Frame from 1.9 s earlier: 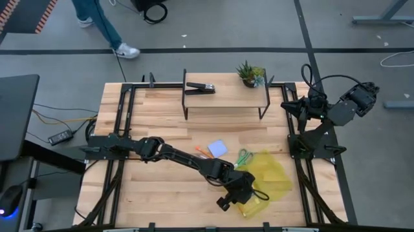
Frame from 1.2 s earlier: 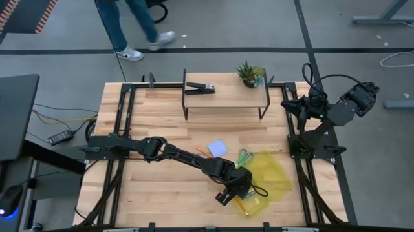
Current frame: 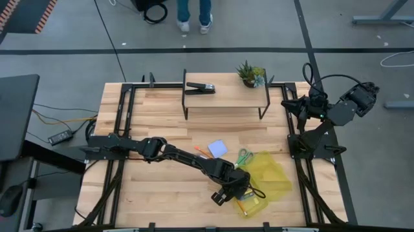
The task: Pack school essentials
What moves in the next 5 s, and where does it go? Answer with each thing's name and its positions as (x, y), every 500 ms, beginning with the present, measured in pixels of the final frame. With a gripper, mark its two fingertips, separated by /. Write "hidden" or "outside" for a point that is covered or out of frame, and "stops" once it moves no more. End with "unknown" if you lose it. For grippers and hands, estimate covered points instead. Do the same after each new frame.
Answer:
robot's left gripper: (235, 194)/(234, 195) (238, 191)/(233, 196) (240, 188)/(234, 196) (240, 189)/(236, 195) (242, 177)/(240, 181) (229, 169)/(228, 171) (209, 158)/(209, 159) (203, 148)/(202, 152) (204, 149)/(202, 154) (202, 152)/(201, 154) (202, 153)/(202, 153)

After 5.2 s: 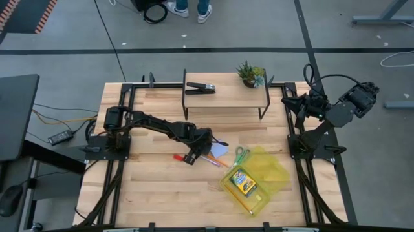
orange pencil: (213, 158) (216, 156) (218, 154) (228, 157) (239, 171) (243, 196) (245, 202) (242, 198) (239, 199) stops
robot's left gripper: (203, 152)/(203, 153) (205, 151)/(205, 152) (210, 150)/(210, 150) (216, 150)/(215, 151) (232, 165)/(231, 166) (234, 193)/(234, 193) (237, 195)/(237, 196) (235, 188)/(234, 189) (231, 189)/(229, 192) (233, 186)/(230, 191) (229, 179)/(229, 180)
robot's right gripper: (281, 100)/(282, 100) (281, 100)/(282, 99) (282, 98)/(283, 97) (282, 98)/(283, 97) (283, 96)/(284, 95) (286, 92)/(286, 91) (283, 94)/(284, 94) (283, 94)/(284, 94) (283, 94)/(284, 94) (283, 95)/(284, 94) (271, 115)/(272, 114)

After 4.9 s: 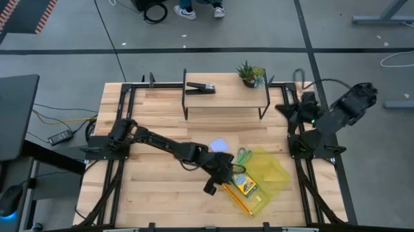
robot's left gripper: (232, 182)/(231, 185) (214, 169)/(214, 169) (203, 155)/(203, 156) (189, 145)/(189, 146) (184, 141)/(183, 142) stops
robot's right gripper: (275, 107)/(276, 106) (269, 142)/(269, 141) (255, 169)/(257, 166) (246, 190)/(249, 186) (244, 200)/(247, 196) (245, 209)/(248, 206) (248, 213)/(251, 210) stops

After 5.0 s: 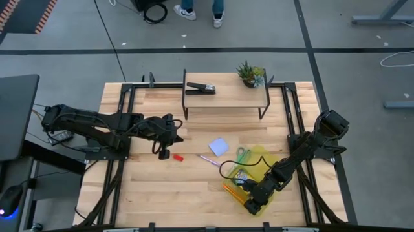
orange pencil: (239, 199) (240, 199) (241, 198) (241, 197) (241, 193) stops
robot's left gripper: (183, 140)/(183, 141) (183, 140)/(183, 141) (183, 140)/(183, 141) (183, 140)/(183, 141) (183, 140)/(183, 141) (183, 140)/(183, 141) (183, 140)/(183, 141) (183, 140)/(183, 141) (186, 142)/(186, 144) (192, 146)/(192, 148) (207, 155)/(207, 159)
robot's right gripper: (250, 214)/(253, 211) (252, 212)/(254, 210) (252, 212)/(253, 211) (252, 213)/(252, 212) (253, 206)/(254, 206) (249, 201)/(250, 200) (253, 202)/(253, 201) (252, 201)/(253, 199) (252, 188)/(254, 185) (244, 165)/(246, 162) (249, 157)/(251, 155)

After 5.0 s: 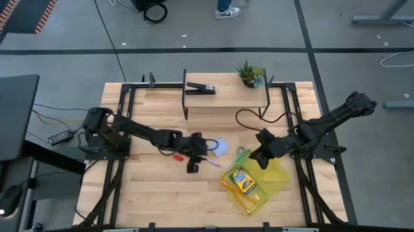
light purple pen: (209, 160) (209, 160) (209, 160) (209, 158) (222, 166) (231, 177) (237, 189) (238, 194) (236, 197) stops
robot's left gripper: (207, 155)/(207, 159) (212, 159)/(210, 166) (209, 162)/(208, 163) (209, 159)/(208, 160) (225, 166)/(224, 167) (245, 187)/(244, 189) (242, 191)/(239, 195) (236, 177)/(233, 181) (217, 169)/(217, 170) (202, 157)/(202, 158) (184, 150)/(184, 151)
robot's right gripper: (249, 157)/(251, 155) (250, 156)/(252, 154) (250, 156)/(252, 154) (252, 152)/(254, 150) (255, 142)/(256, 140) (260, 137)/(262, 135) (260, 136)/(262, 134) (258, 139)/(260, 137) (253, 147)/(255, 145) (242, 151)/(245, 148) (241, 151)/(244, 146)

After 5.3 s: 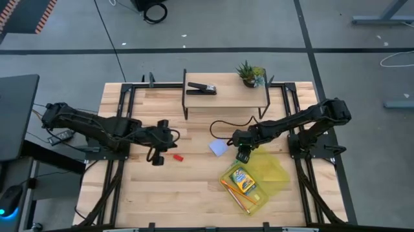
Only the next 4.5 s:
green-handled scissors: (239, 157) (239, 158) (238, 159) (232, 163) (226, 167) (219, 171) (236, 189) (239, 199) (241, 198) (242, 194)
robot's right gripper: (240, 151)/(242, 146) (240, 152)/(242, 146) (240, 150)/(240, 148) (236, 147)/(236, 146) (225, 145)/(225, 144) (233, 166)/(235, 166) (252, 188)/(253, 188) (256, 197)/(257, 197) (268, 192)/(270, 191) (264, 192)/(266, 192)

